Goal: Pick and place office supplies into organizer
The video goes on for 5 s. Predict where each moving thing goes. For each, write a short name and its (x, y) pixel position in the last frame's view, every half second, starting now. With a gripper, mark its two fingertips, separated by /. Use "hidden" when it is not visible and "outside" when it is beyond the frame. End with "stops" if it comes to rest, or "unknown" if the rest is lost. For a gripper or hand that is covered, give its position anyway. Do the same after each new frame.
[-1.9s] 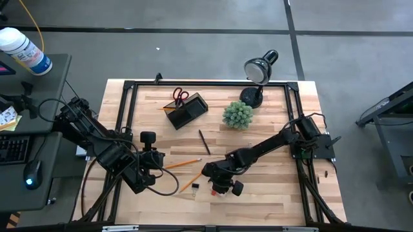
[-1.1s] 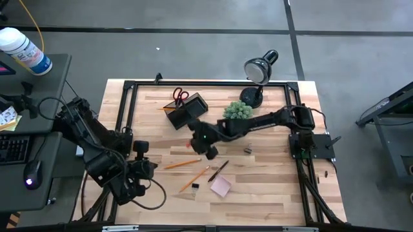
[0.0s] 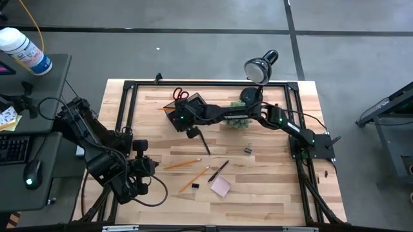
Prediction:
black pen: (205, 142) (205, 142) (205, 142) (205, 142) (205, 142) (205, 142) (205, 142) (206, 141) (204, 141) (186, 122) (172, 103)
robot's left gripper: (158, 164)/(158, 164) (158, 163)/(158, 163) (159, 160)/(159, 160) (162, 153)/(162, 153) (163, 151)/(163, 151) stops
robot's right gripper: (179, 120)/(178, 117) (183, 118)/(181, 113) (187, 126)/(186, 120) (205, 136)/(209, 132) (200, 136)/(204, 133) (197, 134)/(202, 131) (198, 136)/(203, 133) (199, 135)/(201, 134) (198, 136)/(199, 135) (179, 121)/(179, 121) (158, 89)/(159, 88)

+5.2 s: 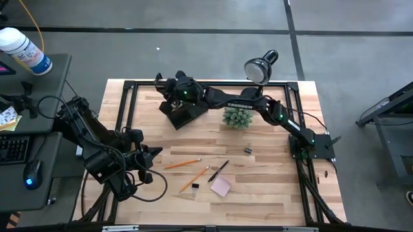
robot's right gripper: (158, 89)/(159, 88) (163, 97)/(164, 96) (161, 101)/(163, 97) (172, 118)/(172, 113) (203, 161)/(202, 157) (211, 179)/(208, 176) (214, 180)/(212, 177) (213, 181)/(211, 178) (213, 183)/(211, 181) stops

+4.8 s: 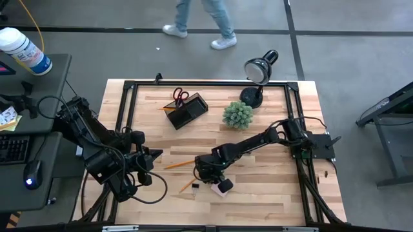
robot's left gripper: (163, 151)/(163, 151) (162, 151)/(163, 151) (162, 151)/(162, 151) (161, 153)/(161, 154) (158, 158)/(158, 159) stops
robot's right gripper: (211, 185)/(210, 182) (212, 185)/(210, 183) (210, 184)/(210, 184) (210, 182)/(210, 182) (197, 168)/(196, 168) (169, 118)/(168, 117) (159, 87)/(159, 87) (156, 91)/(156, 91) (157, 89)/(157, 88) (156, 94)/(156, 92) (156, 95)/(157, 94)

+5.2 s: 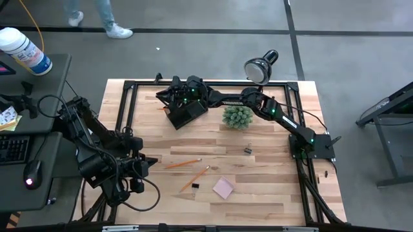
robot's left gripper: (157, 159)/(157, 160) (157, 159)/(157, 159) (156, 157)/(156, 157) (156, 152)/(156, 152) (156, 150)/(156, 150) (157, 147)/(157, 148) stops
robot's right gripper: (156, 95)/(157, 94) (157, 99)/(157, 97) (159, 103)/(159, 101) (219, 139)/(219, 137) (248, 148)/(248, 148) (253, 146)/(253, 146) (250, 145)/(255, 145) stops

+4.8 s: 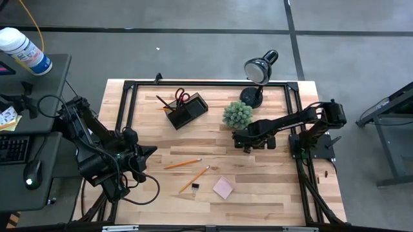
black binder clip: (247, 150) (247, 150) (244, 150) (238, 152) hidden (194, 114) hidden hidden hidden hidden hidden
robot's left gripper: (157, 147)/(157, 147) (157, 147)/(157, 147) (157, 147)/(157, 147) (157, 147)/(157, 147) (157, 147)/(157, 147) (158, 144)/(158, 144) (164, 129)/(164, 130) (167, 117)/(167, 117) (165, 113)/(165, 114) (166, 117)/(166, 117) (166, 117)/(166, 117)
robot's right gripper: (250, 146)/(254, 146) (248, 147)/(252, 147) (247, 147)/(248, 147) (234, 146)/(234, 146) (208, 124)/(208, 124) (196, 114)/(196, 114) (190, 115)/(190, 115) (184, 116)/(184, 116) (175, 115)/(175, 115) (178, 114)/(178, 114) (179, 118)/(179, 118)

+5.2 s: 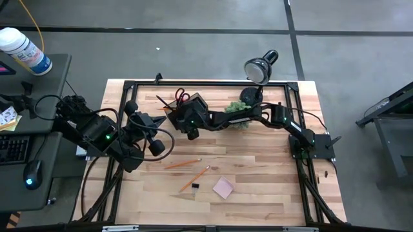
robot's left gripper: (166, 117)/(166, 117) (166, 117)/(166, 117) (166, 118)/(166, 118) (166, 136)/(166, 136) (154, 163)/(154, 163) (145, 174)/(145, 174) stops
robot's right gripper: (179, 119)/(179, 119) (180, 119)/(179, 115) (185, 134)/(184, 131) (200, 163)/(199, 160) (196, 175)/(199, 173) (195, 187)/(196, 187) (196, 192)/(196, 192) (196, 193)/(197, 193) (193, 189)/(197, 188) (195, 190)/(199, 189) (197, 187)/(201, 185)

